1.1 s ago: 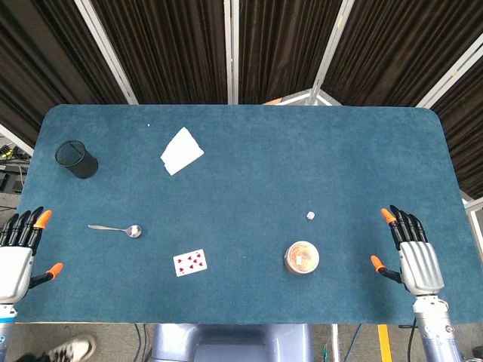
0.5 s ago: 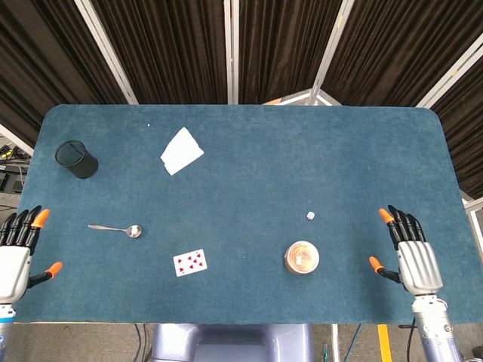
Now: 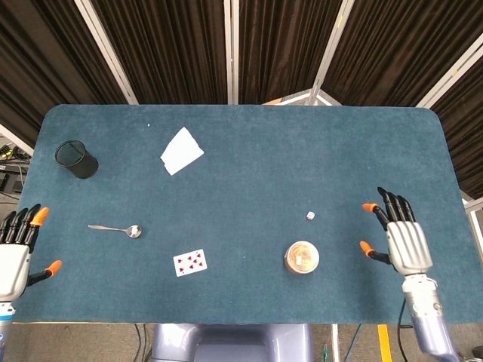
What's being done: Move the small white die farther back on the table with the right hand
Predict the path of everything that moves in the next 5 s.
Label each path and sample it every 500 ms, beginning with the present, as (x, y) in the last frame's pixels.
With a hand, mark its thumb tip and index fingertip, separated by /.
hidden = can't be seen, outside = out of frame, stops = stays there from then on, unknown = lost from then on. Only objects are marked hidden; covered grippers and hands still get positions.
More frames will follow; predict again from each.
small white die: (310, 216) (310, 216) (310, 216) hidden (310, 216) (311, 215) (311, 213) (311, 205) (306, 189) (288, 171) (274, 157)
left robot hand: (60, 262)/(47, 209) (62, 262)/(50, 208) (64, 262)/(52, 209) (65, 262)/(54, 209) (68, 262)/(59, 209) (69, 262)/(61, 210) (70, 262)/(61, 210) (70, 263)/(62, 210) (70, 264)/(61, 210) (68, 265)/(59, 211) (67, 265)/(57, 212)
right robot hand: (361, 243)/(364, 206) (330, 231)/(328, 200) (303, 228)/(302, 203) (301, 224)/(301, 204) (305, 223)/(306, 207) (309, 219)/(309, 208) (311, 217)/(311, 209) (310, 209)/(311, 202) (317, 204)/(317, 189) (338, 222)/(339, 188) (355, 241)/(361, 195)

